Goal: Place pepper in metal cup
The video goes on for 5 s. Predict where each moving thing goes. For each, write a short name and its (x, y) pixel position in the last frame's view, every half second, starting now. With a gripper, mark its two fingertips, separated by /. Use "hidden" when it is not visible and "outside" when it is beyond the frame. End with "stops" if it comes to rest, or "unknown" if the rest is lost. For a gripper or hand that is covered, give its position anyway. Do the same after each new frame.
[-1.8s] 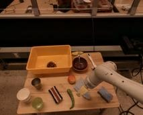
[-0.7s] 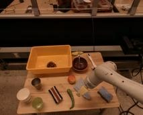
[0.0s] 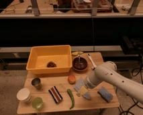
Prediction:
robot's right gripper: (86, 82)/(79, 95) (86, 82)/(79, 95) (83, 81)/(76, 93) (77, 79)/(67, 90) (78, 81)/(68, 92) (75, 85)/(69, 92) (75, 87)/(68, 94) (73, 88)/(66, 96) (72, 89)/(66, 97) (71, 91)/(67, 95) (70, 92)/(69, 93)

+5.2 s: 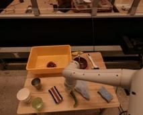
green chili pepper: (73, 96) (72, 86) (61, 79) (55, 81) (56, 79) (48, 74) (44, 72) (41, 72) (38, 72) (35, 74) (33, 76)
robot's right gripper: (70, 90)/(69, 91) (68, 81)/(67, 81) (57, 76)/(57, 77) (52, 78)/(52, 79) (53, 76)/(52, 77) (45, 71)/(44, 72) (42, 69)/(42, 70) (40, 69)/(40, 70) (34, 70)/(34, 71) (31, 72)/(31, 73) (31, 73)/(31, 74)

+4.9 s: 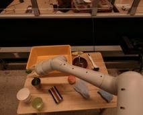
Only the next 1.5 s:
robot's right gripper: (31, 73)/(31, 74) (31, 74)/(31, 75) (31, 75)/(31, 76) (32, 73)/(31, 80)

